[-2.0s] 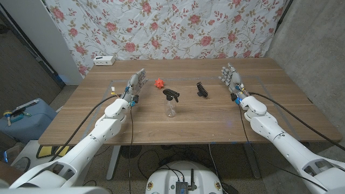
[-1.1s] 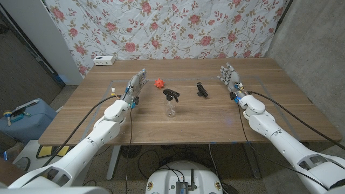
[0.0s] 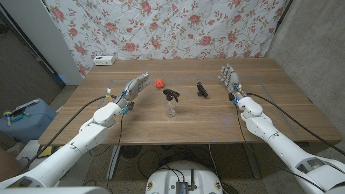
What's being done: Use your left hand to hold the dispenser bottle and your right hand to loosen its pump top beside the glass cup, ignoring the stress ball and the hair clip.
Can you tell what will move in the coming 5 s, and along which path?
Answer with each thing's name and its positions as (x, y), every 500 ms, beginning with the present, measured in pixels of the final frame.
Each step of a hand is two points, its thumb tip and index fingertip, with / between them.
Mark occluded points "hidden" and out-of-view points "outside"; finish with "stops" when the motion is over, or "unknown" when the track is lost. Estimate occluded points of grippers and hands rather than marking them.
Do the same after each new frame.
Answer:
left robot hand: (149, 83)/(148, 73) (150, 87)/(149, 76) (150, 90)/(151, 79) (154, 93)/(154, 83) (158, 99)/(159, 87) (163, 105)/(165, 91) (165, 108)/(169, 95) (168, 111)/(172, 97) (169, 111)/(174, 97) (171, 112)/(176, 99) (173, 113)/(177, 100)
right robot hand: (218, 77)/(227, 64) (218, 77)/(226, 64) (217, 76)/(225, 63) (216, 76)/(224, 63) (216, 76)/(224, 64) (217, 77)/(224, 64) (218, 77)/(225, 65) (220, 79)/(227, 66) (221, 79)/(228, 67) stops

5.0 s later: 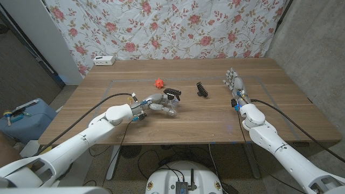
clear spray bottle with black pump top: (172, 103) (172, 101) (174, 98) (177, 94) (181, 91) (184, 88) (184, 87) (184, 85) stops
left robot hand: (174, 113)/(177, 100) (175, 112)/(178, 100) (176, 107)/(180, 96) (180, 104)/(183, 93) (184, 101)/(186, 90) (186, 98)/(188, 88) (186, 97)/(189, 87) (185, 95)/(188, 85) stops
right robot hand: (223, 81)/(231, 68) (223, 81)/(231, 68) (223, 78)/(230, 66) (223, 76)/(228, 63) (223, 73)/(227, 60) (223, 71)/(224, 58) (223, 69)/(221, 58) (222, 69)/(217, 59) (211, 63)/(214, 59) (206, 65)/(209, 59) (201, 67)/(204, 60)

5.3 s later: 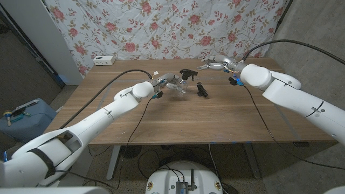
right robot hand: (198, 68)/(202, 60) (196, 71)/(199, 63) (194, 74)/(197, 66) (194, 76)/(195, 68) (194, 76)/(193, 69) (194, 75)/(192, 69) (194, 75)/(192, 69) (194, 76)/(193, 70) stops

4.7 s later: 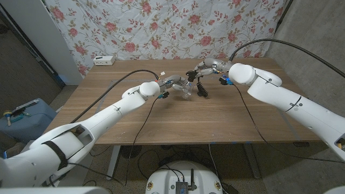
right robot hand: (196, 77)/(194, 71) (197, 76)/(192, 71) (197, 75)/(190, 72) (197, 75)/(190, 70) (196, 73)/(191, 65) (195, 69)/(193, 61) (194, 65)/(197, 59) (193, 64)/(198, 59) (192, 64)/(200, 60) (191, 65)/(200, 61) (189, 66)/(200, 62)

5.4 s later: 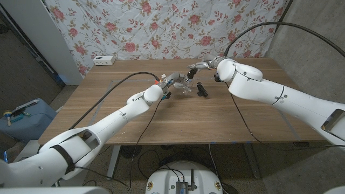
right robot hand: (188, 67)/(199, 63) (188, 69)/(199, 63) (188, 71)/(199, 64) (189, 72)/(199, 64) (189, 73)/(199, 63) (190, 74)/(198, 63) (192, 72)/(197, 64) (194, 71)/(195, 66) (194, 73)/(192, 68) (194, 73)/(189, 69) (194, 73)/(188, 68)

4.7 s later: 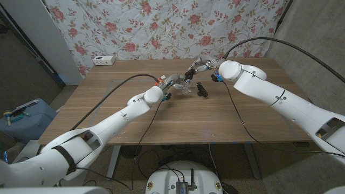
right robot hand: (194, 73)/(188, 70) (194, 73)/(188, 67) (198, 72)/(192, 63) (198, 68)/(198, 61) (197, 65)/(200, 59) (193, 65)/(199, 59) (189, 67)/(199, 61) (187, 70)/(198, 63) (187, 73)/(198, 64) (188, 76)/(198, 65) (189, 76)/(197, 65)

